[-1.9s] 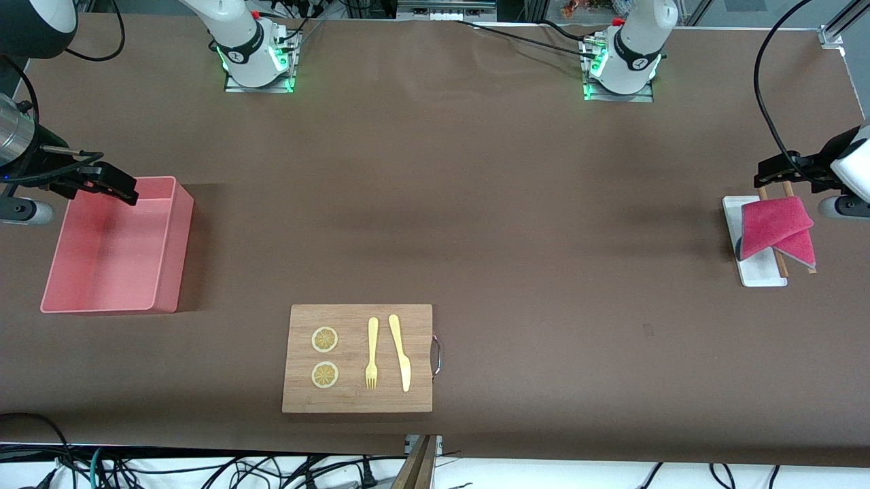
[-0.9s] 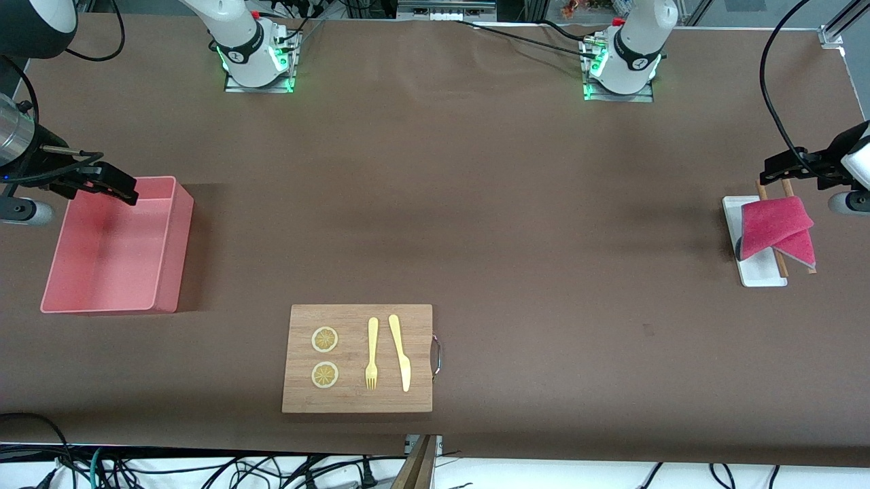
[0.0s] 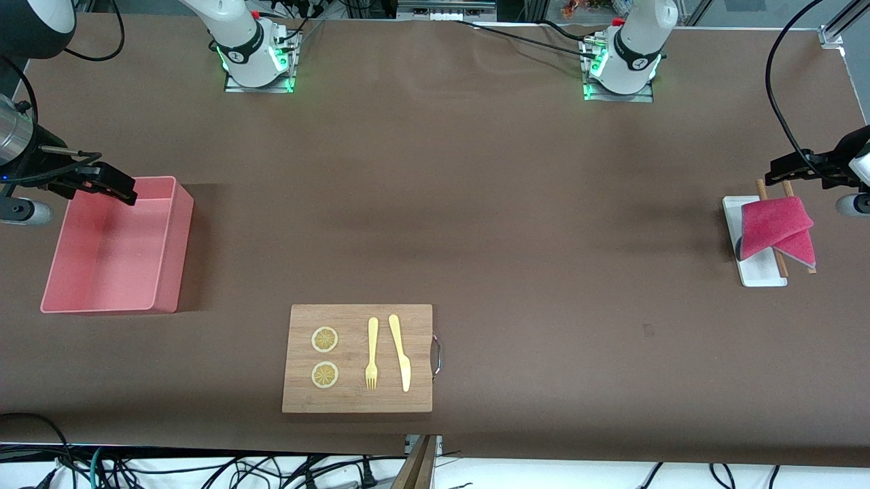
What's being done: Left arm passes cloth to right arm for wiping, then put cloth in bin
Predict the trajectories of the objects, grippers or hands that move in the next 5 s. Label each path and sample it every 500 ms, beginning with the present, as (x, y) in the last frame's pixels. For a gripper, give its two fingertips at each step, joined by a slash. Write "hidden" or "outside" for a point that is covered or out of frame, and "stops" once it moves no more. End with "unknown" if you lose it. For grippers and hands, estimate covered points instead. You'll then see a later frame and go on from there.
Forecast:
robot's left gripper: (768, 180)/(821, 183) (767, 181)/(819, 183) (765, 181)/(817, 184) (762, 183)/(813, 186) (769, 210)/(821, 213) (792, 218)/(834, 231) (796, 211)/(831, 229) (796, 211)/(829, 231) (795, 214)/(819, 229) (796, 216)/(816, 228) (798, 218)/(811, 226)

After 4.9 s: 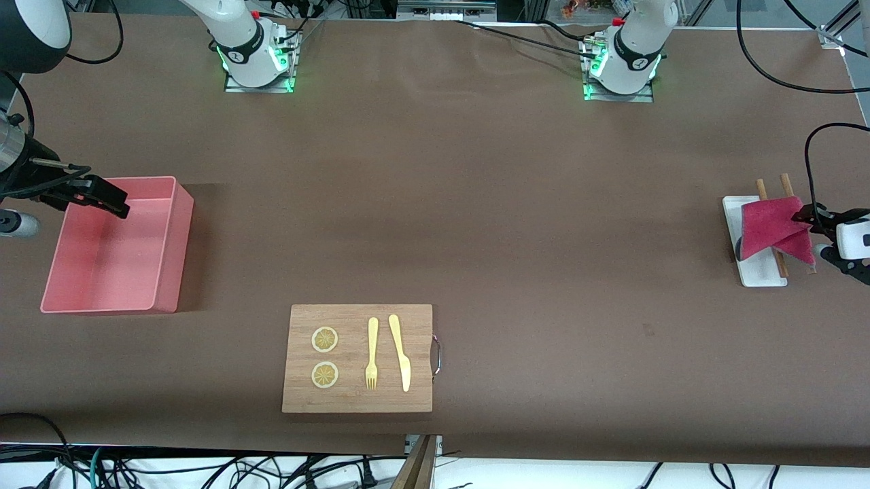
pink cloth: (776, 228) (779, 230) (762, 231) (675, 231) (542, 221) (454, 216) (390, 216) (374, 222) (374, 223) (376, 223) (364, 236)
robot's left gripper: (796, 216)/(814, 227) (803, 222)/(805, 222) (799, 221)/(800, 221) (695, 221)/(696, 222) (557, 208)/(559, 208) (442, 203)/(443, 203) (394, 212)/(395, 212) (380, 213)/(381, 212) (379, 215)/(380, 214) (379, 215)/(380, 215) (375, 220)/(388, 214)
robot's right gripper: (69, 206)/(124, 213) (72, 208)/(127, 214) (86, 208)/(141, 213) (97, 207)/(150, 212) (154, 204)/(200, 212) (243, 209)/(281, 224) (300, 210)/(330, 237) (325, 212)/(349, 245) (343, 222)/(355, 241) (349, 233)/(349, 233) (348, 233)/(348, 234)

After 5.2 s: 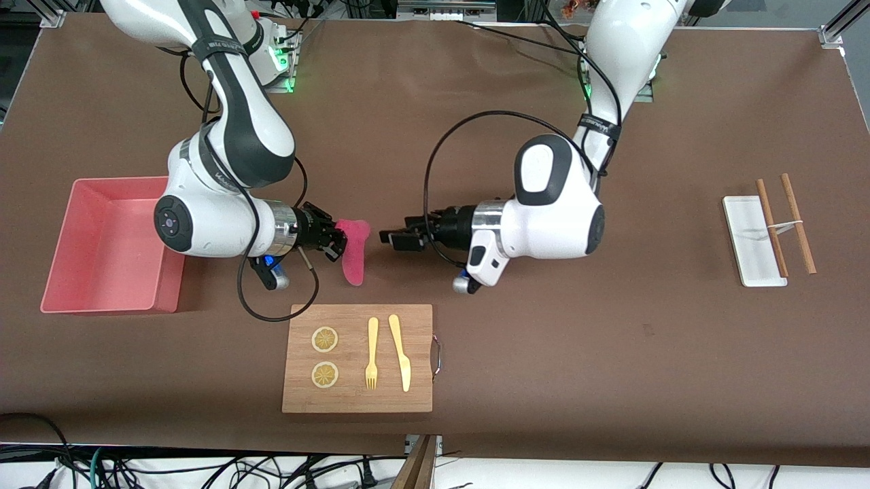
pink cloth: (353, 249) (388, 239) (411, 224) (432, 214) (423, 214) (357, 230) (283, 245) (286, 250) (329, 244) (388, 244) (402, 232)
robot's left gripper: (382, 234)/(403, 221) (419, 265)/(443, 247) (521, 240)/(554, 229) (625, 187)/(666, 176) (657, 164)/(708, 154) (709, 165)/(758, 159) (718, 179)/(768, 174) stops
robot's right gripper: (348, 232)/(348, 233) (375, 223)/(375, 224) (402, 210)/(403, 210) (427, 192)/(428, 193) (401, 212)/(402, 213) (316, 234)/(317, 235) (236, 241)/(237, 241) (262, 248)/(263, 249) (346, 241)/(347, 242) (404, 233)/(405, 233) (411, 238)/(411, 238)

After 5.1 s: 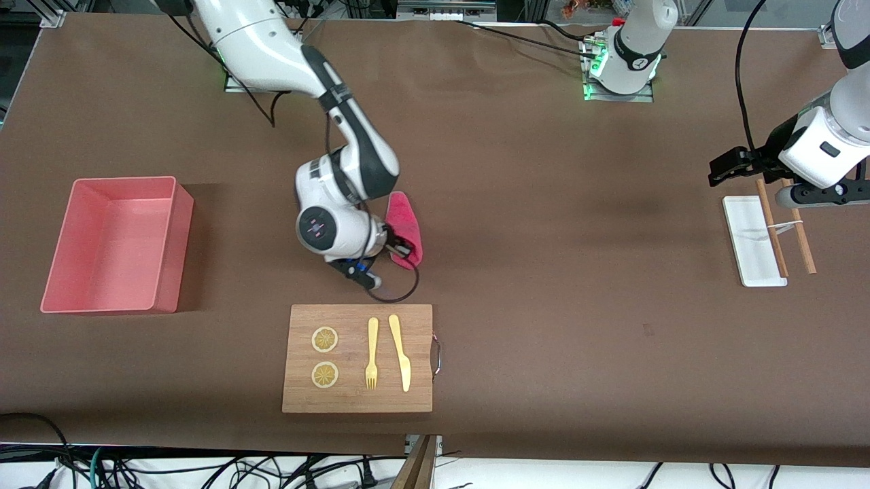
pink cloth: (402, 230) (345, 234) (287, 239) (229, 244) (150, 217) (96, 217) (120, 233) (138, 245) stops
robot's right gripper: (400, 241)/(400, 241) (313, 253)/(314, 253) (255, 258)/(256, 258) (205, 227)/(206, 227) (97, 199)/(99, 199) (43, 198)/(44, 198) (76, 221)/(76, 220) (108, 236)/(109, 235) (103, 244)/(128, 238) (76, 252)/(117, 242) (66, 241)/(110, 232)

